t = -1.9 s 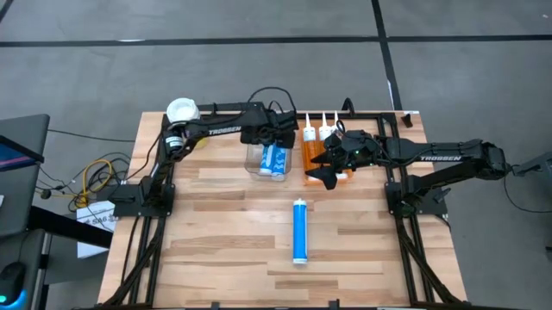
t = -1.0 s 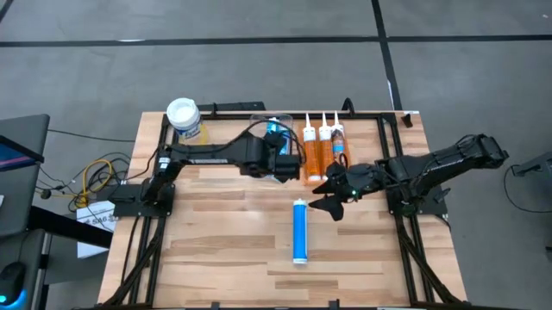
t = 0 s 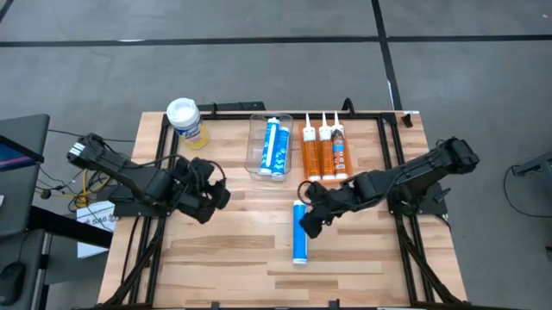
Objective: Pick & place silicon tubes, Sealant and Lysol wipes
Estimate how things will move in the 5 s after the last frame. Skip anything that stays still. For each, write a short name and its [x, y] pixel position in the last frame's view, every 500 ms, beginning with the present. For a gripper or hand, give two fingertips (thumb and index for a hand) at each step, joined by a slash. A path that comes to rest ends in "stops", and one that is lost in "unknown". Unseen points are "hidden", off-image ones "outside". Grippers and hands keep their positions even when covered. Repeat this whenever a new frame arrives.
blue silicone tube: [299, 232] [299, 232] [299, 232] [299, 231] [298, 230] [292, 223] [283, 205] [273, 188] [271, 184] [270, 177] [266, 165]
robot's left gripper: [214, 168]/[226, 178] [212, 175]/[223, 185] [211, 176]/[223, 186] [212, 176]/[223, 187] [212, 178]/[223, 189] [216, 181]/[227, 191] [246, 188]/[253, 201] [261, 174]/[267, 186] [270, 169]/[274, 179] [276, 161]/[279, 168] [270, 151]/[276, 157]
robot's right gripper: [301, 225]/[310, 215] [296, 232]/[311, 225] [293, 237]/[309, 232] [290, 241]/[306, 237] [294, 241]/[305, 239] [288, 234]/[299, 230] [272, 213]/[280, 207] [272, 204]/[277, 195] [268, 200]/[272, 191] [267, 197]/[271, 188] [279, 202]/[286, 185]

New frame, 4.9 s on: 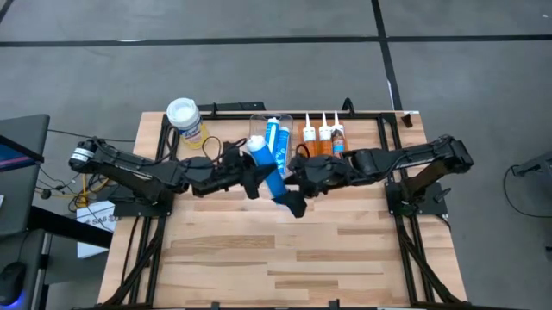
blue silicone tube: [268, 171] [261, 146] [260, 131] [262, 128] [261, 135] [260, 143] [260, 144] [264, 146] [264, 147] [264, 147] [262, 154]
blue silicone tube: [269, 146] [269, 146] [269, 146] [269, 146] [272, 147] [273, 154] [273, 155] [276, 158] stops
blue silicone tube: [281, 153] [281, 153] [281, 153] [281, 153] [282, 153] [284, 159] [285, 160] [287, 164] stops
clear plastic container: [269, 147] [269, 147] [269, 147] [269, 147] [271, 147] [272, 154] [272, 155] stops
robot's left gripper: [273, 154]/[277, 161] [259, 130]/[268, 135] [259, 118]/[268, 121] [261, 118]/[271, 122] [259, 125]/[269, 128] [258, 135]/[268, 137] [257, 136]/[270, 138] [261, 136]/[275, 138] [265, 116]/[279, 118] [268, 109]/[281, 111] [269, 120]/[282, 123]
robot's right gripper: [273, 201]/[280, 185] [304, 200]/[314, 181] [310, 200]/[322, 181] [310, 202]/[323, 183] [310, 203]/[323, 184] [310, 202]/[323, 184] [310, 201]/[322, 183] stops

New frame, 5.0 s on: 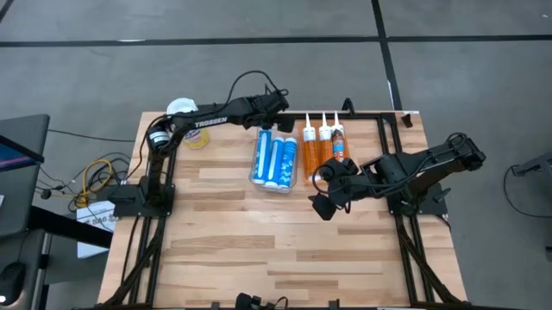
robot's left gripper: [269, 120]/[282, 123] [262, 114]/[276, 119] [240, 117]/[255, 126] [218, 123]/[231, 131] [220, 150]/[231, 158] [226, 159]/[236, 168] [228, 169]/[231, 180] [221, 167]/[224, 178] [210, 166]/[212, 177] stops
robot's right gripper: [310, 198]/[323, 179] [310, 198]/[323, 178] [334, 171]/[349, 150] [365, 163]/[376, 141] [365, 175]/[373, 159] [370, 188]/[371, 169] [386, 195]/[375, 175] [386, 198]/[374, 178] [383, 203]/[371, 181] [373, 209]/[362, 188] [366, 204]/[357, 183]

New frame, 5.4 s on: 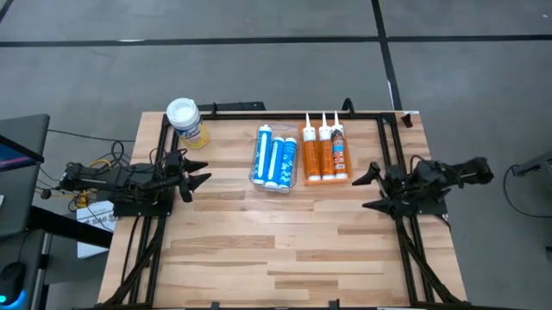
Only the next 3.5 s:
human hand: outside outside outside outside outside [1, 281]/[10, 276] [3, 275]/[15, 273] [5, 270]/[20, 270]
robot's right gripper: [362, 205]/[352, 185] [353, 205]/[345, 185] [351, 201]/[343, 181] stops

